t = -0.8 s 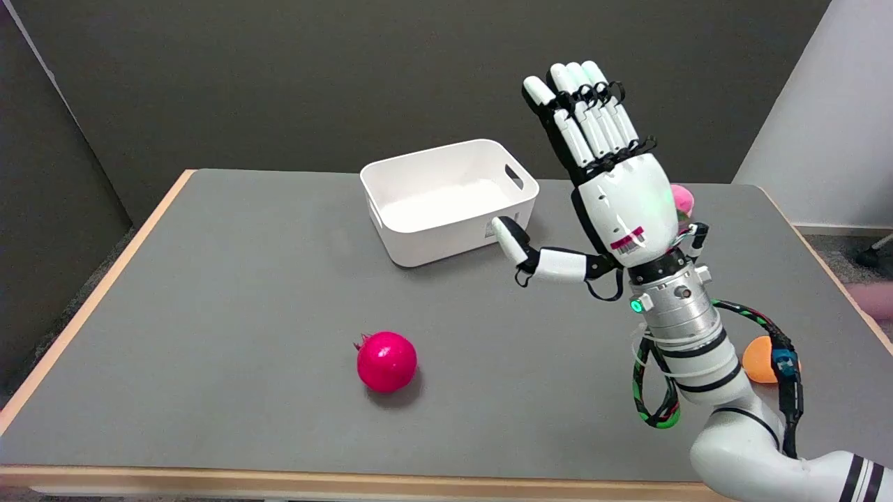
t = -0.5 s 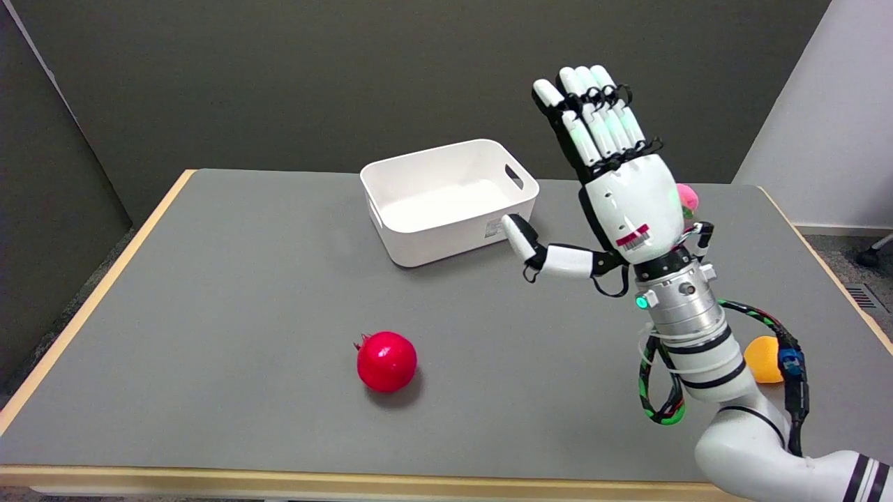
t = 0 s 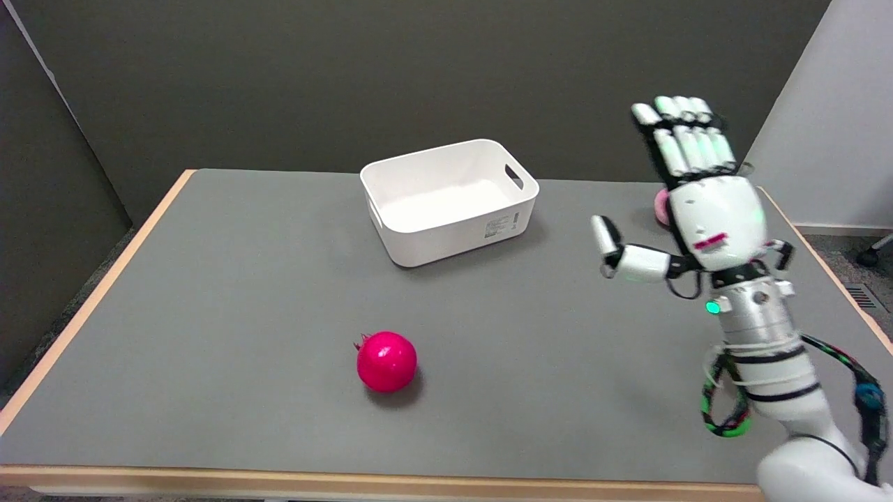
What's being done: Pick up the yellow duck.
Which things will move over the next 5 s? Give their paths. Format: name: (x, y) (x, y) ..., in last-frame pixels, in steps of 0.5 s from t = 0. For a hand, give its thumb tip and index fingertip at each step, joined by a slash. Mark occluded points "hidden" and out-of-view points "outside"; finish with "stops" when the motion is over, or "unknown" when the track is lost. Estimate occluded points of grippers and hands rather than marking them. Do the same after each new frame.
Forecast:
yellow duck: hidden (767, 360) (767, 360) (767, 360) (767, 360) (767, 360) (767, 360) (767, 360) (767, 360) (761, 336) (755, 312)
white five-fingered robot hand: (597, 219)/(638, 107) (685, 254)/(745, 160) (707, 300)/(775, 222) (727, 329)/(798, 262) (731, 334)/(801, 277) (729, 335)/(798, 282) (725, 336)/(784, 292) (720, 335)/(776, 294) (734, 343)/(763, 314) (724, 318)/(750, 297) (715, 294)/(737, 280)

